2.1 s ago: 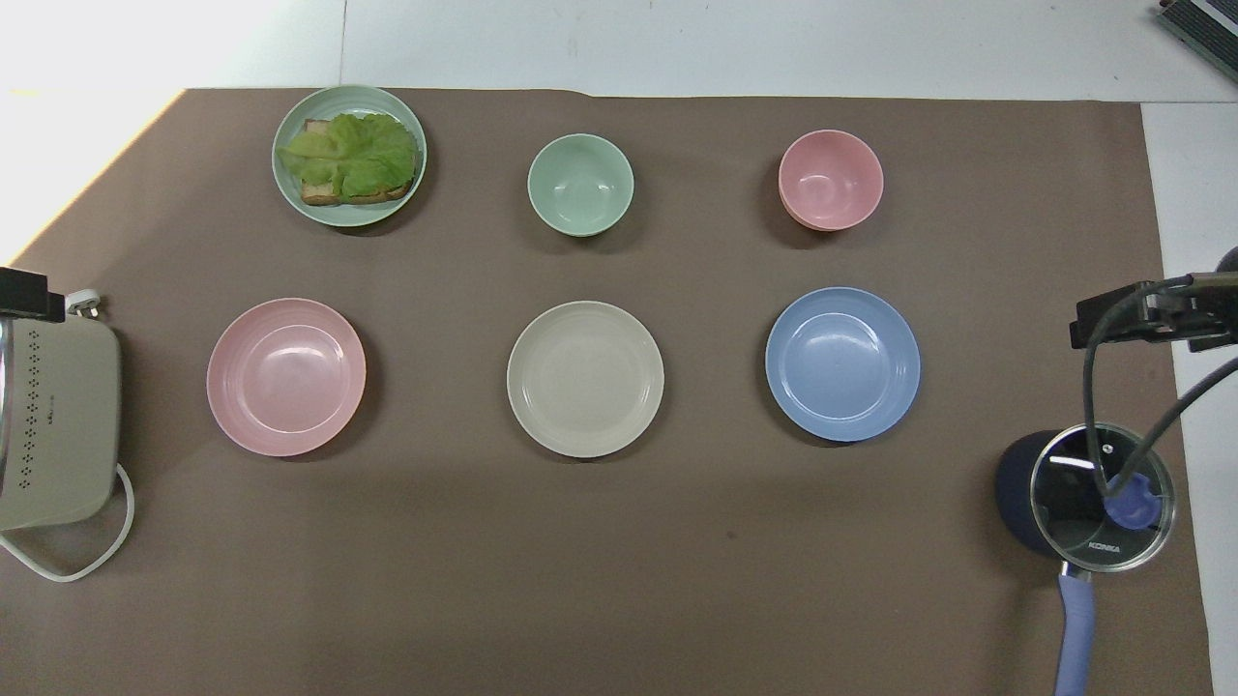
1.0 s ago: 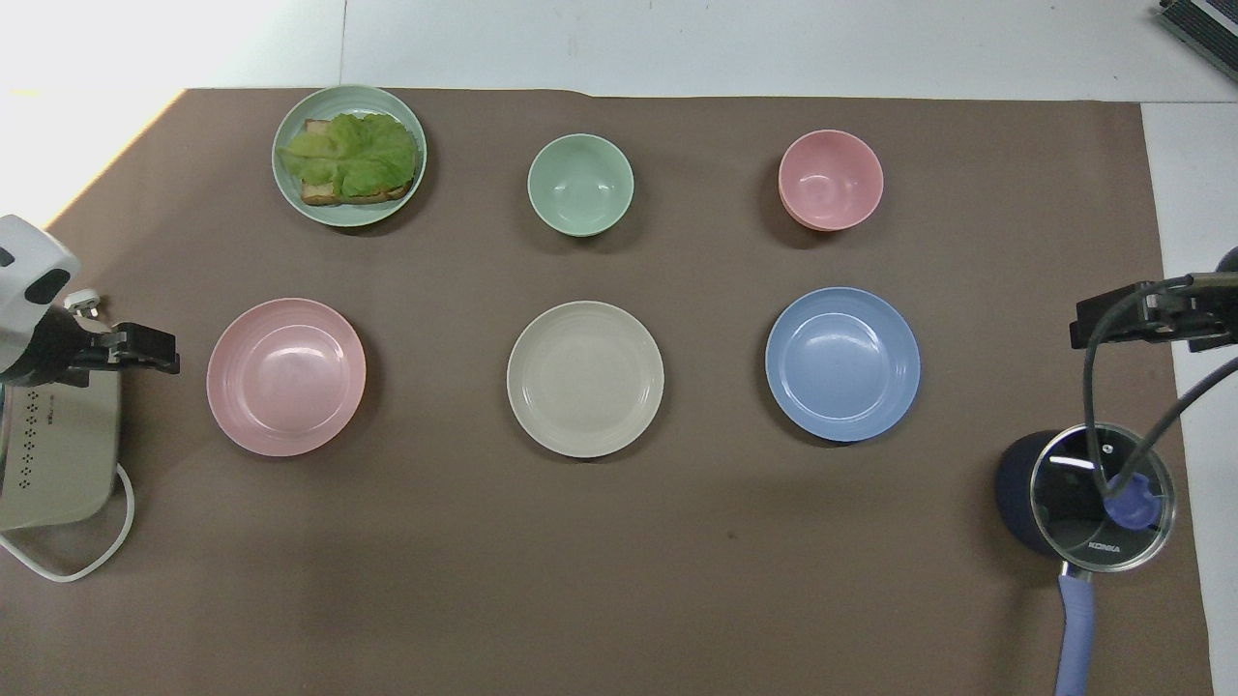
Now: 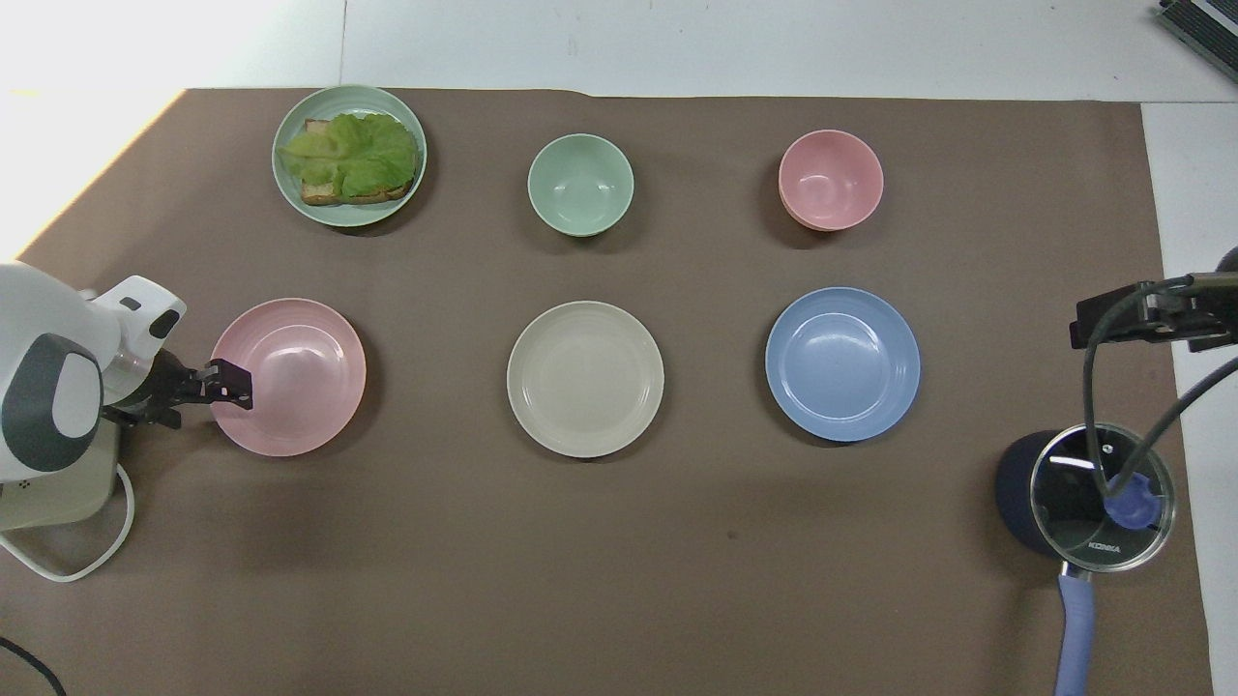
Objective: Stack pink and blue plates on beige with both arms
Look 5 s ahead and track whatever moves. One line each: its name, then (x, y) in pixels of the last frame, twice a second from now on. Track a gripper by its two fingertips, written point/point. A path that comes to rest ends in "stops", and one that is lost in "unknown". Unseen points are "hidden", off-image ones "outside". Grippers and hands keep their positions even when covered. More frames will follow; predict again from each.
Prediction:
pink plate: (286, 377) (286, 377) (307, 388) (439, 368) (586, 370) stops
robot's left gripper: (246, 399)/(178, 418) (236, 408)/(215, 415) (228, 414)/(225, 415) (346, 399)/(343, 400) (515, 397)/(512, 398) (515, 374)/(475, 392) (307, 318)/(224, 334) (151, 324)/(41, 341) stops
robot's right gripper: (1197, 340)/(1084, 337) (1197, 340)/(1084, 337) (1197, 340)/(1084, 337) (1197, 340)/(1084, 337) (1197, 340)/(1084, 337) (1201, 340)/(1088, 337) (1194, 324)/(1085, 320) (1061, 332)/(975, 329) (974, 352)/(905, 343) (948, 367)/(886, 356) (911, 367)/(890, 361)

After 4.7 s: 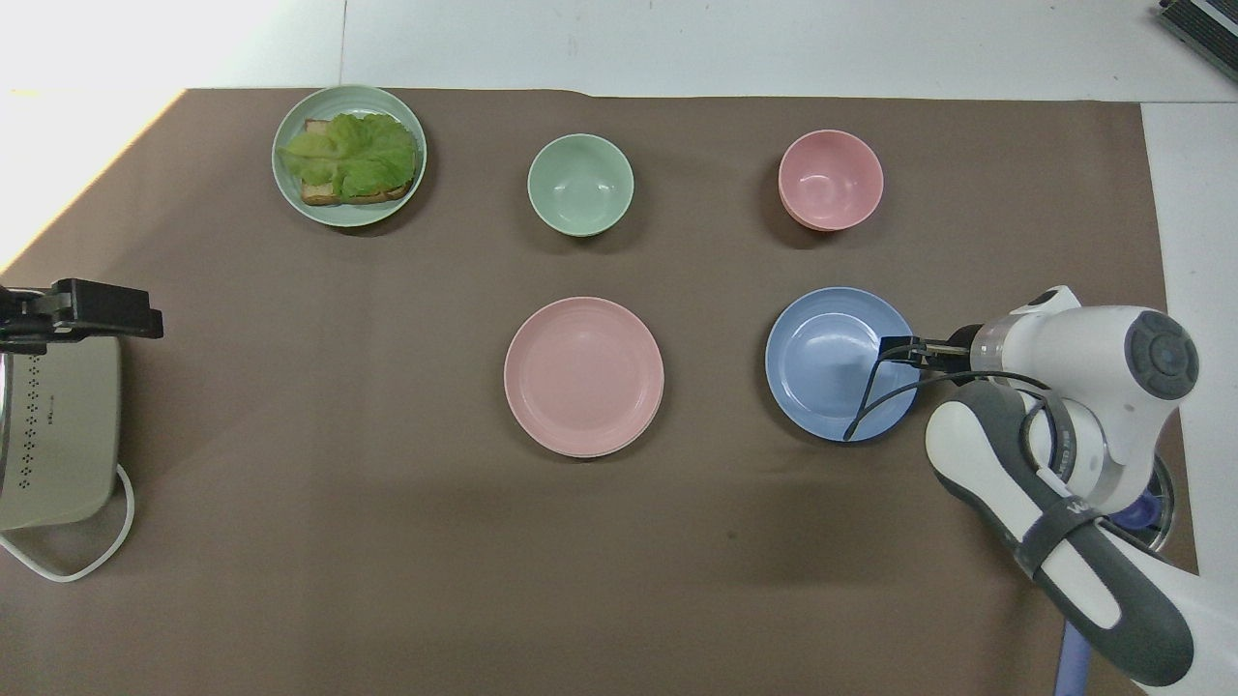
blue plate: (843, 363) (828, 360) (820, 343) (708, 360) (640, 373) (588, 382) stops
robot's left gripper: (147, 322)/(37, 339) (147, 322)/(37, 339) (167, 322)/(58, 337) (149, 284)/(39, 300) (135, 281)/(24, 298) (135, 281)/(24, 298) (133, 281)/(23, 299) (113, 302)/(2, 323) (104, 312)/outside stops
robot's right gripper: (943, 371)/(886, 361) (901, 363)/(895, 361) (898, 352)/(895, 352) (782, 373)/(779, 372) (684, 374)/(681, 373) (669, 385)/(665, 385) (666, 374)/(662, 374) (679, 363)/(648, 360) (805, 327)/(734, 308) (1052, 318)/(967, 296) (1178, 343)/(1070, 323)

